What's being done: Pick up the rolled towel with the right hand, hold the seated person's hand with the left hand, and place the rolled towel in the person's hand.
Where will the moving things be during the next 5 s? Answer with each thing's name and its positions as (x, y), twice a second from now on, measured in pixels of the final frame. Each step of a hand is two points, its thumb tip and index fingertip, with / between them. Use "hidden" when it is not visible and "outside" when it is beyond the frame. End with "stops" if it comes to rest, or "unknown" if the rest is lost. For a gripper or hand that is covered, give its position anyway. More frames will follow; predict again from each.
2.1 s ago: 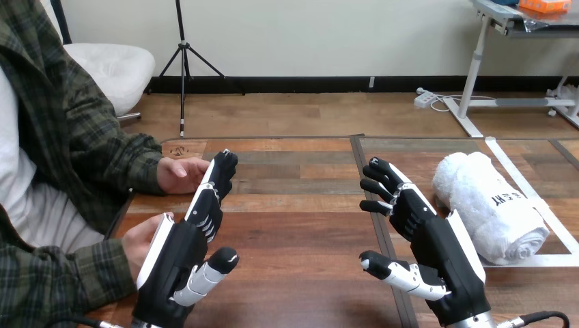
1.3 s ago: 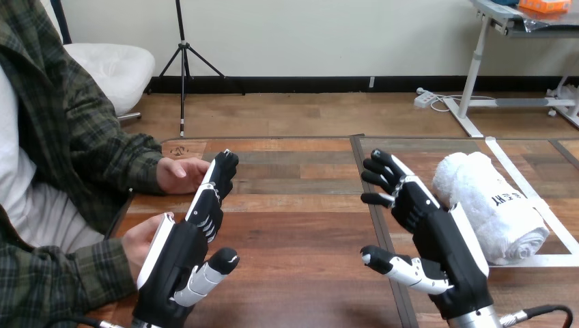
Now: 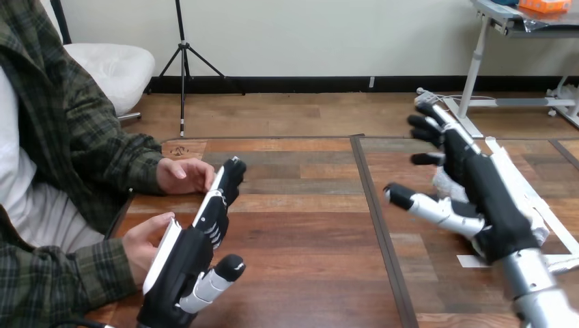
left robot hand: (240, 262)/(237, 158) (240, 263)/(239, 161) (242, 263)/(241, 162) (243, 271)/(242, 172) (244, 279)/(243, 181) (245, 286)/(244, 187) (251, 288)/(247, 180) (253, 292)/(247, 174) (245, 306)/(236, 171) (237, 319)/(226, 169) (227, 323)/(221, 177)
right robot hand: (385, 191)/(417, 106) (419, 164)/(457, 101) (457, 144)/(508, 89) (461, 152)/(514, 106) (466, 161)/(519, 122) (471, 172)/(525, 141) (479, 191)/(533, 169) (483, 206)/(536, 190) (467, 204)/(518, 186) (454, 201)/(503, 182) (453, 195)/(498, 181)
human hand on the right: (184, 176)/(211, 187) (184, 177)/(216, 188) (180, 177)/(212, 194) (181, 177)/(211, 196) (181, 177)/(211, 198) (181, 178)/(210, 200) (179, 179)/(209, 200) (177, 179)/(208, 199) (178, 179)/(209, 194) (179, 179)/(211, 190) (178, 179)/(212, 188)

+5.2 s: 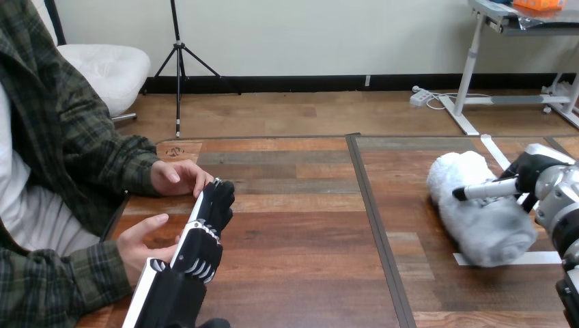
white rolled towel: (479, 208) (475, 217) (469, 220) (457, 221) (432, 222) (400, 218) (376, 201) (361, 196) (347, 196) (328, 203) (312, 210)
left robot hand: (223, 324)/(219, 180) (227, 323)/(221, 173) (222, 320)/(218, 168) (217, 317)/(214, 165) (217, 316)/(214, 165) (224, 319)/(219, 165) (244, 317)/(230, 171) (261, 319)/(240, 176) (277, 321)/(250, 181) (289, 321)/(260, 176) (269, 309)/(243, 162)
right robot hand: (453, 193)/(496, 181) (452, 213)/(486, 182) (447, 219)/(474, 183) (436, 221)/(459, 182) (413, 218)/(439, 180) (383, 212)/(411, 174) (363, 196)/(388, 156) (351, 193)/(371, 149) (340, 194)/(355, 145) (324, 204)/(337, 149) (310, 212)/(322, 154)
human hand on the right: (177, 179)/(213, 188) (179, 179)/(212, 185) (180, 179)/(210, 181) (179, 180)/(207, 179) (178, 180)/(206, 180) (179, 180)/(207, 184) (179, 180)/(209, 194) (179, 180)/(209, 198) stops

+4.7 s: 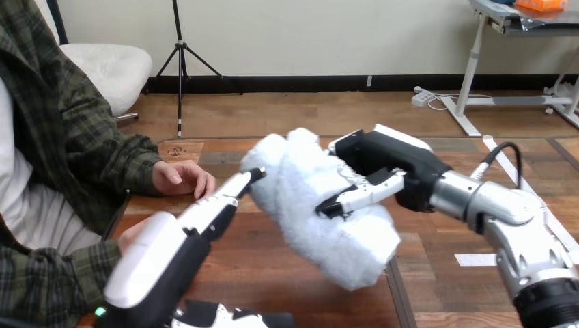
white rolled towel: (319, 207) (308, 211) (309, 218) (316, 226) (334, 229) (350, 220) (356, 207) (349, 207) (343, 207) (329, 210) (315, 216)
left robot hand: (292, 320)/(264, 171) (253, 302)/(229, 156) (224, 287)/(201, 150) (194, 277)/(176, 151) (164, 279)/(154, 165) (143, 292)/(137, 190) (134, 306)/(130, 215) (132, 310)/(126, 222) (129, 314)/(123, 230) (121, 311)/(113, 229) (128, 299)/(117, 222)
right robot hand: (317, 210)/(329, 152) (306, 214)/(318, 156) (307, 222)/(317, 163) (314, 229)/(322, 170) (332, 231)/(338, 171) (349, 223)/(353, 160) (356, 213)/(361, 147) (350, 213)/(354, 146) (345, 214)/(347, 145) (339, 221)/(330, 143) (327, 227)/(315, 148)
human hand on the left: (169, 217)/(194, 227) (172, 216)/(196, 225) (172, 215)/(196, 225) (172, 215)/(196, 225) (172, 215)/(196, 225) (172, 215)/(195, 225) (171, 215)/(195, 225) (171, 215)/(195, 224) (170, 215)/(195, 224) (171, 214)/(196, 223) (174, 206)/(200, 220)

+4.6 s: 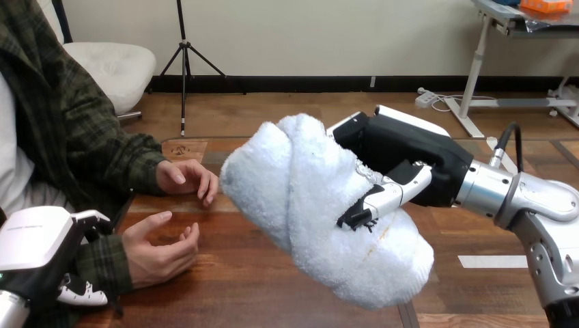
white rolled towel: (327, 211) (312, 218) (297, 224) (275, 233) (241, 246) (221, 255) (210, 258) (206, 248) (205, 232) (204, 217) (204, 210)
left robot hand: (119, 311)/(111, 228) (130, 296)/(119, 221) (141, 282)/(127, 214) (152, 272)/(135, 208) (164, 269)/(143, 205) (166, 272)/(145, 205) (164, 273)/(144, 204) (167, 274)/(145, 204) (175, 276)/(150, 207) (183, 278)/(154, 209) (189, 280)/(157, 211)
right robot hand: (338, 223)/(327, 142) (325, 228)/(312, 150) (311, 234)/(298, 157) (289, 241)/(275, 167) (252, 252)/(239, 183) (233, 260)/(219, 191) (224, 264)/(208, 193) (221, 253)/(204, 182) (221, 235)/(204, 165) (222, 217)/(204, 149) (222, 204)/(206, 137)
human hand on the left: (171, 214)/(196, 223) (175, 204)/(201, 219) (179, 194)/(205, 216) (182, 189)/(209, 216) (183, 193)/(214, 221) (183, 203)/(214, 232) (182, 212)/(214, 245) (178, 218)/(214, 252) (173, 223)/(214, 255) (167, 228)/(214, 257) (164, 221)/(215, 244)
human hand on the right: (184, 180)/(211, 200) (185, 181)/(212, 194) (186, 182)/(212, 187) (187, 182)/(213, 183) (188, 182)/(215, 185) (188, 180)/(218, 183) (186, 179)/(218, 182) outside outside outside outside

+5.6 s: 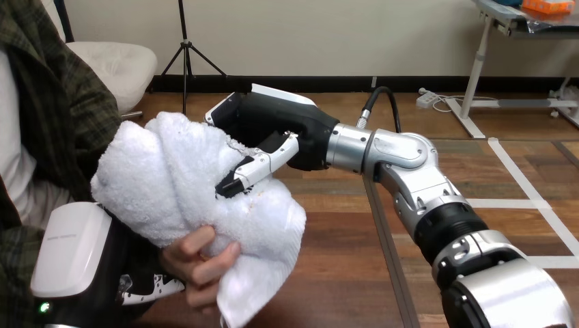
white rolled towel: (197, 203) (191, 205) (183, 207) (181, 214) (182, 223) (184, 230) (188, 226) (190, 216) (194, 209) (199, 199) (202, 196)
left robot hand: (187, 282)/(156, 214) (183, 290)/(147, 220) (178, 294)/(138, 224) (175, 299)/(136, 229) (174, 308)/(136, 233) (175, 314)/(138, 236) (182, 312)/(146, 225) (197, 301)/(150, 204) (205, 288)/(152, 181) (207, 286)/(147, 183) (207, 284)/(144, 186)
right robot hand: (216, 190)/(204, 127) (213, 197)/(204, 135) (211, 206)/(203, 144) (213, 217)/(204, 156) (217, 230)/(207, 171) (221, 241)/(211, 183) (229, 238)/(218, 184) (236, 231)/(223, 184) (242, 228)/(226, 188) (258, 210)/(240, 162) (276, 190)/(255, 137)
human hand on the left: (161, 213)/(213, 230) (159, 215)/(208, 231) (156, 220)/(203, 234) (155, 228)/(202, 242) (155, 237)/(205, 254) (156, 244)/(209, 262) (161, 239)/(216, 255) (166, 230)/(226, 242) (166, 224)/(239, 236) (166, 211)/(237, 223) (166, 204)/(231, 220)

